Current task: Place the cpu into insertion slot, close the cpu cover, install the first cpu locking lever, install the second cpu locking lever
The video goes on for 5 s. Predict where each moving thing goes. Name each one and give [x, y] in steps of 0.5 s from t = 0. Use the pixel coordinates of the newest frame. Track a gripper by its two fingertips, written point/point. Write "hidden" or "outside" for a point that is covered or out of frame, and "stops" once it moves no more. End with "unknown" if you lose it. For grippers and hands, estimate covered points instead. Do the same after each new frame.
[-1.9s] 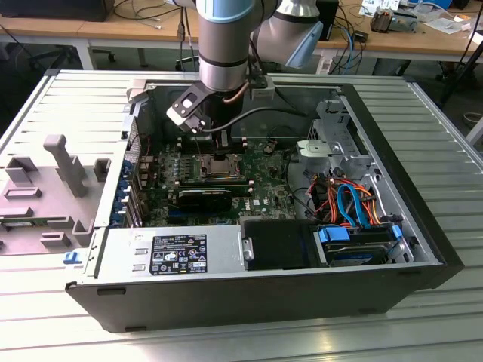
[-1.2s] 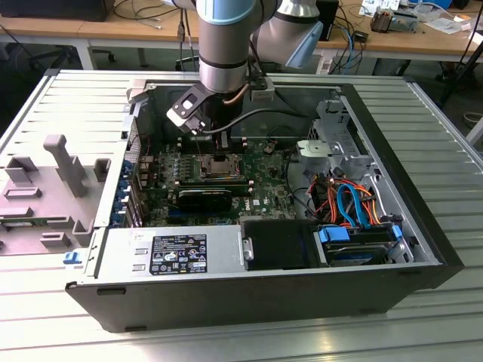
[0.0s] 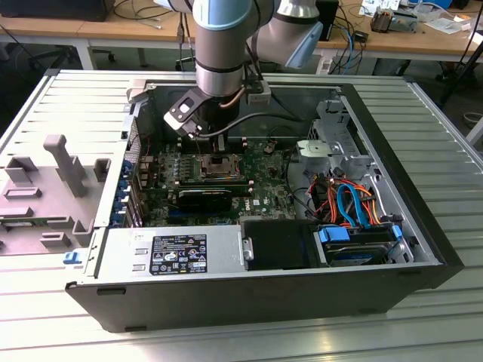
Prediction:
gripper: [217, 163]/[217, 163] [214, 163]/[214, 163] [212, 164]/[212, 164] [212, 166]/[212, 166] [212, 166]/[212, 166] [212, 163]/[212, 163] [212, 160]/[212, 160] [213, 156]/[213, 156] stops

